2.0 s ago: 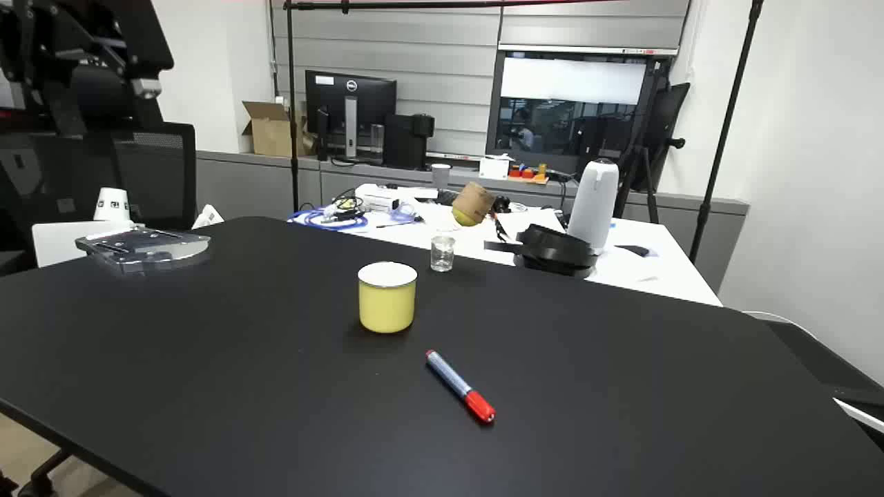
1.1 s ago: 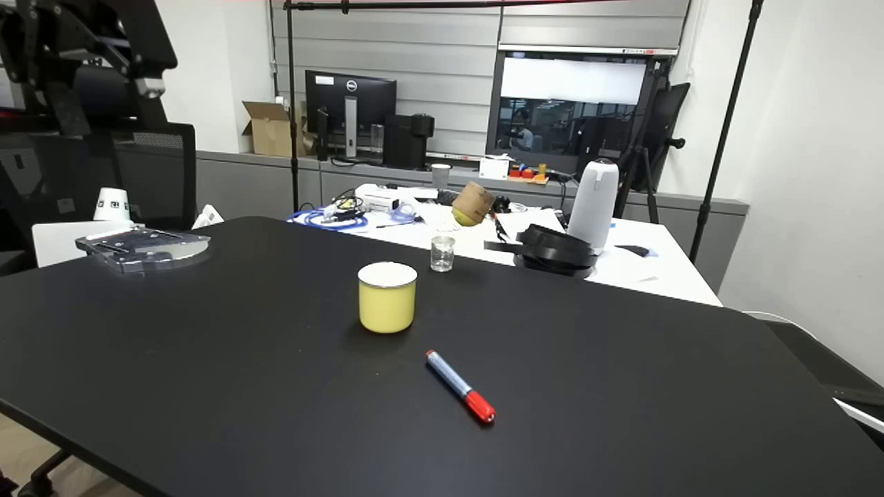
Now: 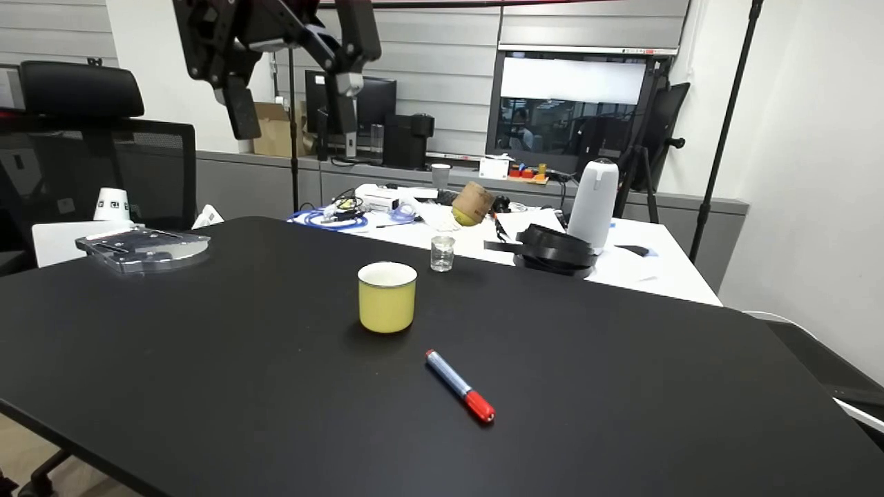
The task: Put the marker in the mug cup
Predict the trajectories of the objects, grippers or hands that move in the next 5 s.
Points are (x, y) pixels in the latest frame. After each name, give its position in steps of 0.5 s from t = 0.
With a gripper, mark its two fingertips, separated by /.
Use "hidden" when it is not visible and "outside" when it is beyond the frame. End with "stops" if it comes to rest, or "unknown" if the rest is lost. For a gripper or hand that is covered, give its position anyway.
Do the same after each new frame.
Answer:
gripper: (345, 129)/(256, 135) (398, 105)/(303, 119) (514, 177)/(398, 164) (536, 200)/(439, 197) (544, 206)/(457, 210) (533, 249)/(465, 258) (483, 290)/(423, 293) (478, 316)/(416, 318) (468, 330)/(407, 333) (460, 353)/(399, 357) (457, 370)/(411, 373)

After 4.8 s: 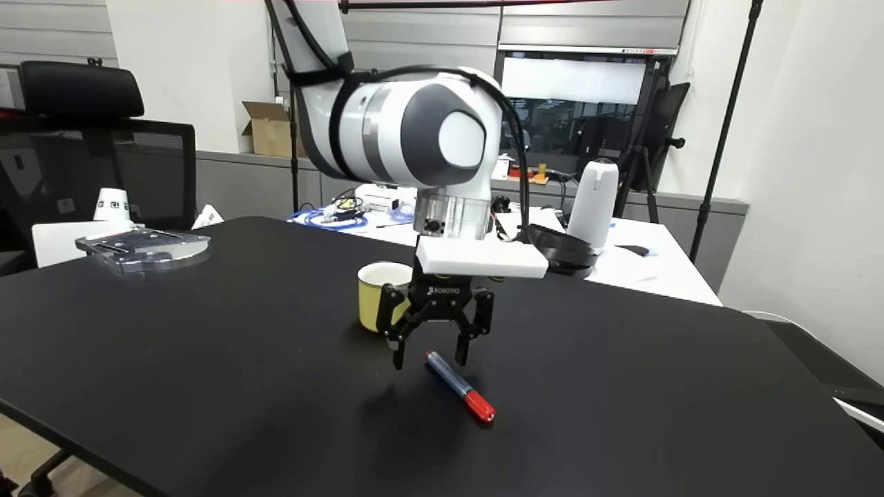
red-capped marker: (460, 387) (455, 393) (458, 395) (459, 339) (437, 297) (409, 260) (392, 245) (391, 250) (398, 246) (412, 246) (411, 253)
gripper: (459, 363)/(401, 367) (458, 380)/(430, 383) (460, 387)/(445, 389) (460, 336)/(446, 339) (450, 256)/(438, 259) (424, 233)/(411, 234) (388, 244)/(374, 241) (394, 250)/(381, 246) (404, 251)/(389, 248) (417, 251)/(404, 248) (419, 261)/(406, 258)

